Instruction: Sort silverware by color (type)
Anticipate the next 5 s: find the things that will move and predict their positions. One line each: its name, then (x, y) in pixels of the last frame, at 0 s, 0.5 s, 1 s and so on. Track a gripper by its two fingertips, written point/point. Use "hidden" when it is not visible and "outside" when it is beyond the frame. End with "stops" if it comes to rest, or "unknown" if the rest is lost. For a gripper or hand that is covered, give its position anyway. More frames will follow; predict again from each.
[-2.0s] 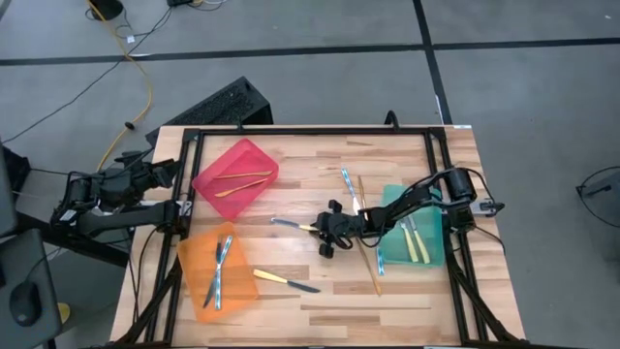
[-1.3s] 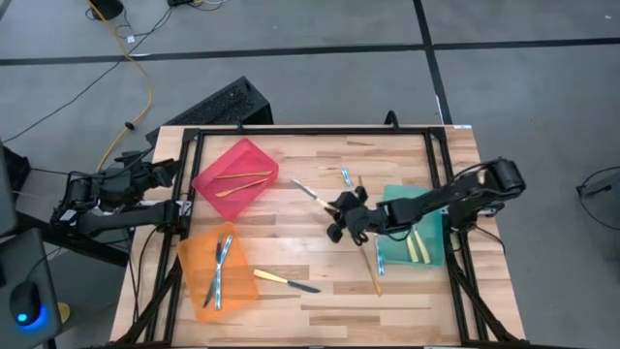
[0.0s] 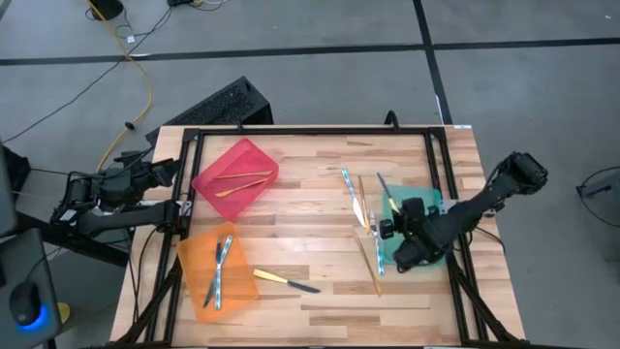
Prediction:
yellow-handled knife: (391, 200) (401, 215) (406, 231) (405, 233) stops
robot's right gripper: (393, 208)/(397, 207) (405, 224)/(410, 222) (414, 234)/(419, 233) (410, 243)/(416, 241) (409, 243)/(419, 239) (404, 232)/(413, 228) (379, 226)/(387, 220) (350, 223)/(357, 215) (337, 228)/(342, 218) stops

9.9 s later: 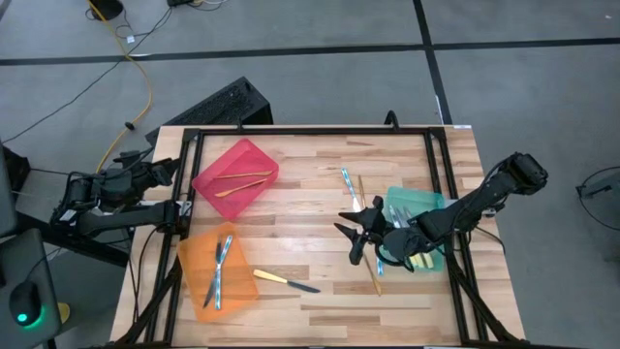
robot's right gripper: (333, 223)/(339, 213) (330, 223)/(335, 212) (312, 233)/(315, 222) (306, 247)/(308, 235) stops

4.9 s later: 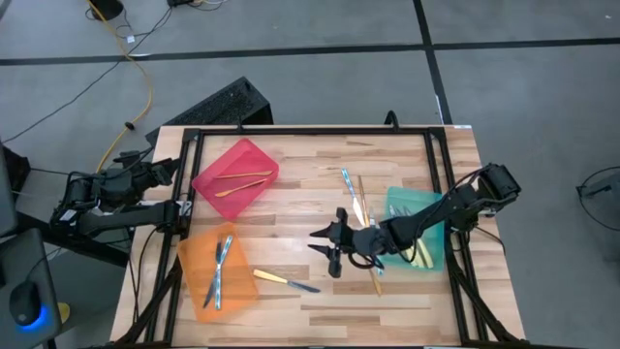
robot's right gripper: (307, 246)/(309, 235) (297, 240)/(299, 228) (297, 250)/(299, 237) (306, 278)/(306, 265) (317, 300)/(318, 287) (321, 247)/(327, 239) (340, 195)/(349, 190) (348, 192)/(356, 187) (345, 180)/(353, 176) (343, 177)/(352, 173) (341, 176)/(349, 173)

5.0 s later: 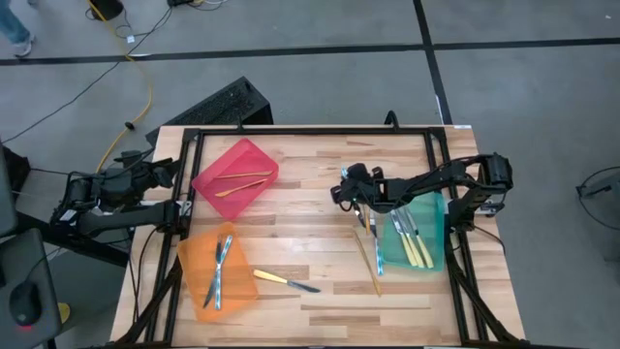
robot's right gripper: (341, 176)/(349, 173) (339, 179)/(347, 175) (334, 172)/(342, 167) (321, 176)/(328, 170) (297, 179)/(302, 171) (322, 180)/(329, 174) (334, 184)/(341, 180) (342, 185)/(343, 185) (319, 185)/(319, 184) (317, 182)/(319, 181) (330, 183)/(337, 178)

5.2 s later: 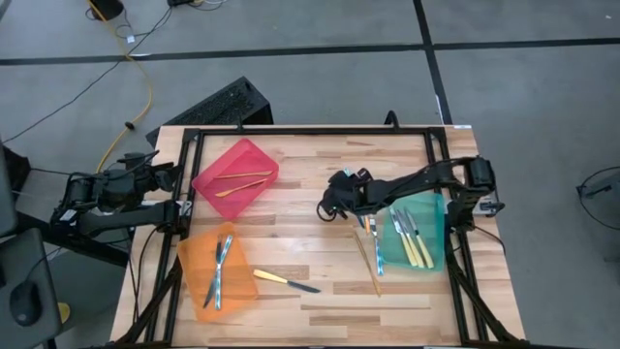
blue-handled knife: (354, 198) (354, 198) (354, 198) (354, 198) (349, 199) (345, 201) (341, 203) (341, 203) (337, 203) (317, 204) (296, 205)
robot's right gripper: (331, 188)/(343, 179) (332, 192)/(344, 184) (323, 195)/(335, 186) (340, 193)/(352, 185) (338, 195)/(350, 188) (333, 192)/(345, 184) (322, 194)/(331, 182) (320, 198)/(329, 188) (325, 195)/(328, 192) (314, 193)/(315, 191) (286, 194)/(287, 192)

